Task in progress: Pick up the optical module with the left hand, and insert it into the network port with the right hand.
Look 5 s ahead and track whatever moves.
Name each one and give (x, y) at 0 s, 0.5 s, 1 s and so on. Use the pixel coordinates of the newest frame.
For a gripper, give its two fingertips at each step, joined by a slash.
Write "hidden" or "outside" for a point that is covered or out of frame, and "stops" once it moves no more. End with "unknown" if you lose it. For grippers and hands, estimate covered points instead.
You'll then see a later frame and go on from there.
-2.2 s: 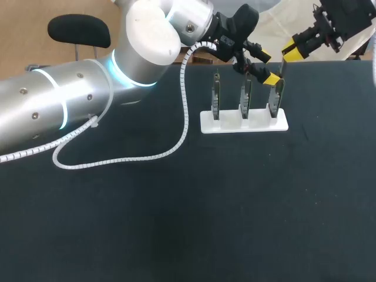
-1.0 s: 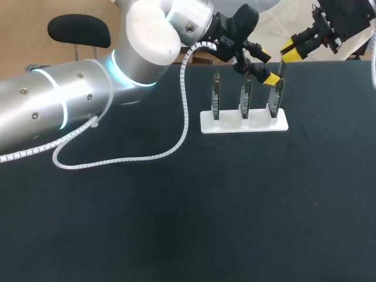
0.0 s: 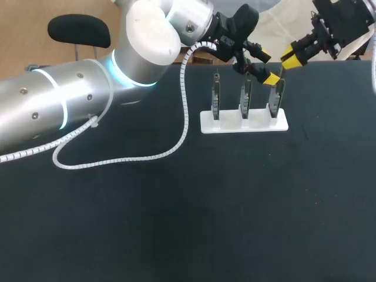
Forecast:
robot's right gripper: (283, 65)/(282, 61) (282, 66)/(281, 63) (285, 70)/(281, 58) (296, 65)/(289, 48) (300, 57)/(296, 47) (291, 51)/(291, 51) (283, 56)/(283, 56) (282, 58)/(281, 58) (280, 60)/(280, 60) (280, 61)/(280, 61) (279, 64)/(279, 63)

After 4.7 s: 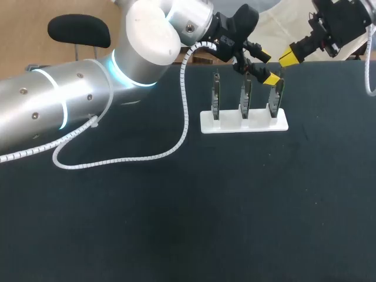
robot's left gripper: (269, 61)/(276, 80) (269, 61)/(276, 80) (269, 61)/(276, 80) (269, 61)/(276, 80) (269, 61)/(276, 80) (269, 61)/(276, 80) (269, 61)/(276, 80) (269, 61)/(276, 80) (269, 61)/(276, 80) (269, 61)/(276, 80) (267, 46)/(274, 68)
robot's right gripper: (280, 62)/(280, 62) (279, 63)/(279, 63) (279, 66)/(279, 66) (279, 67)/(279, 67) (279, 68)/(279, 68) (279, 69)/(279, 69) (278, 70)/(278, 70) (279, 71)/(279, 71) (278, 72)/(278, 72) (278, 63)/(278, 63) (283, 52)/(283, 52)

